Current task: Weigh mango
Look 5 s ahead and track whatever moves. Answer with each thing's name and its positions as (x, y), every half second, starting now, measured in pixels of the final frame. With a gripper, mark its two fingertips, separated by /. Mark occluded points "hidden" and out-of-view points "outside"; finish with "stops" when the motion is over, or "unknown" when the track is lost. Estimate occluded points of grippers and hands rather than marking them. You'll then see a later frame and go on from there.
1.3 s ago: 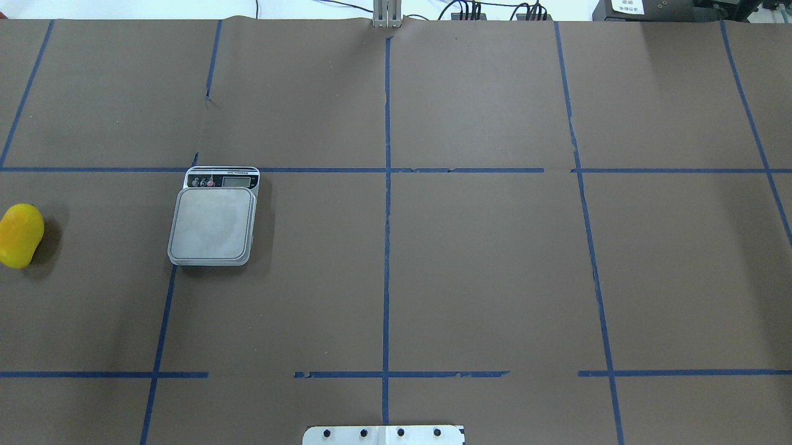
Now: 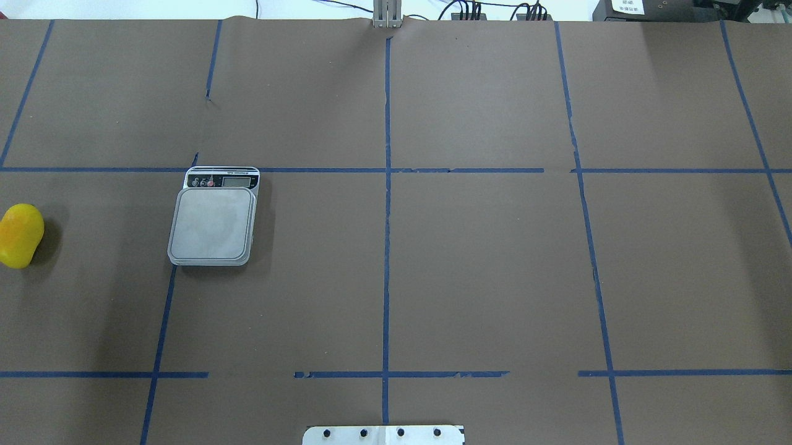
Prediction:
yellow mango: (20, 235) (20, 235) (20, 235) (19, 235) (40, 231) (100, 215) (160, 199) (195, 208) (204, 210) stops
robot's left gripper: outside outside/(13, 225) outside/(40, 235) (23, 231)/(48, 235) (16, 224)/(43, 228) (61, 171)/(93, 171) (154, 186)/(184, 183) (191, 206)/(219, 203) (189, 207)/(225, 203) (147, 164)/(194, 159) outside/(45, 121)

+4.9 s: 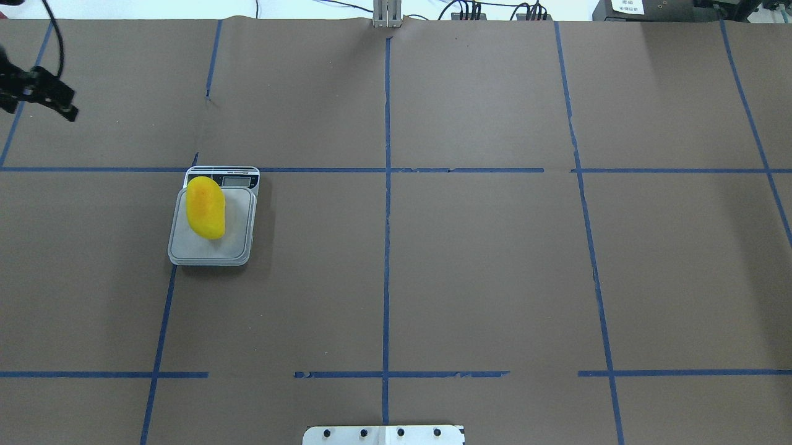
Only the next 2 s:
robot's left gripper: (23, 113)/(77, 120) outside outside outside outside

